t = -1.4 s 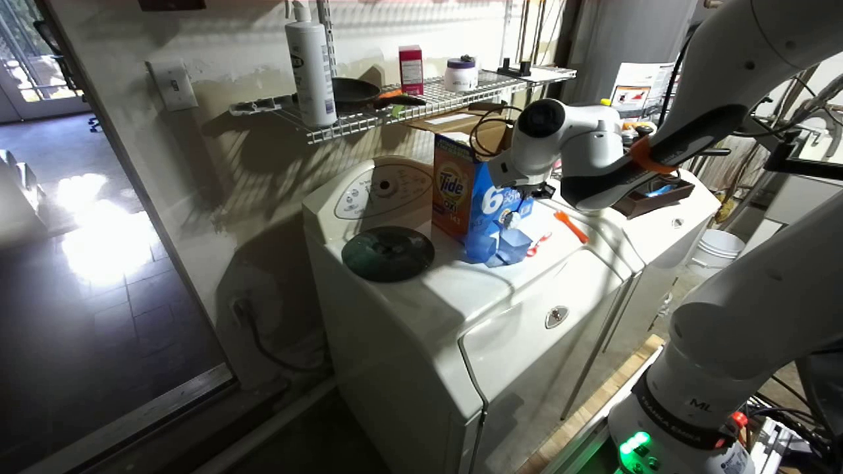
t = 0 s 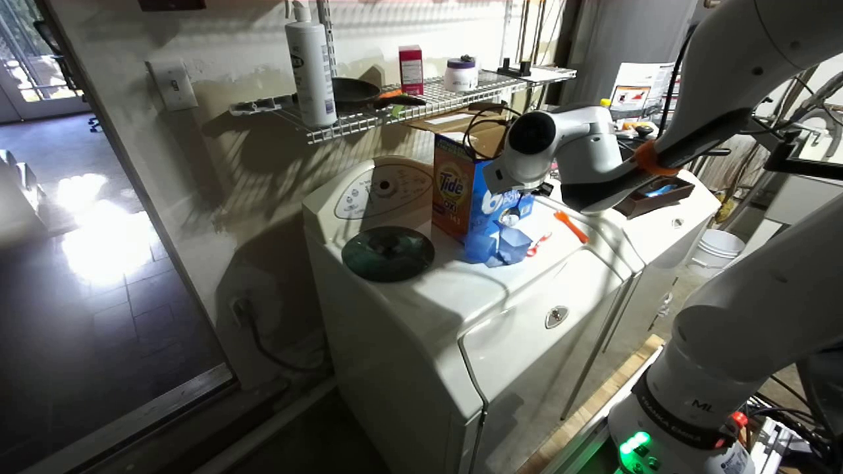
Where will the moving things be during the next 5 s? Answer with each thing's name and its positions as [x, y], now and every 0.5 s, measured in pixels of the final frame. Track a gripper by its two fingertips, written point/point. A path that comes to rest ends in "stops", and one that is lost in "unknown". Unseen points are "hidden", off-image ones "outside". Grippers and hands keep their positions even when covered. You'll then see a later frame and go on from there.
gripper: [520, 190]/[523, 191] [523, 190]/[526, 191] [523, 187]/[526, 188] [524, 185]/[526, 186] [524, 185]/[527, 186] [524, 185]/[527, 185] [525, 184]/[527, 185] [526, 184]/[528, 185] [533, 183]/[535, 185] [537, 188]/[539, 190] [539, 190]/[541, 192]

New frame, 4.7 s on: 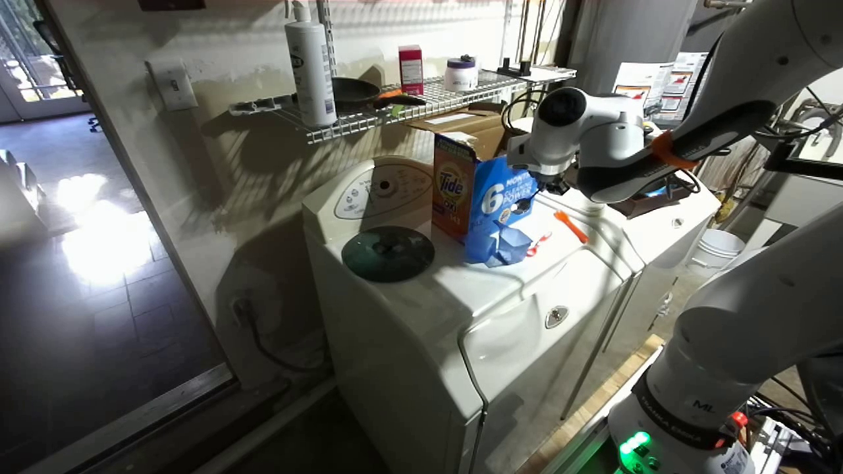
metal spoon: [522, 205] [525, 206] [530, 212] [532, 214] [533, 209] [534, 214] [535, 226] [535, 232] stops
gripper: [539, 186]/[541, 188] [538, 193]/[540, 195] [537, 206]/[539, 208] [538, 210]/[540, 212] [540, 205]/[542, 207] [541, 208]/[543, 209] [538, 221]/[540, 222] [536, 225]/[538, 226] [532, 225]/[539, 230] [529, 215]/[547, 230] [533, 193]/[557, 211]

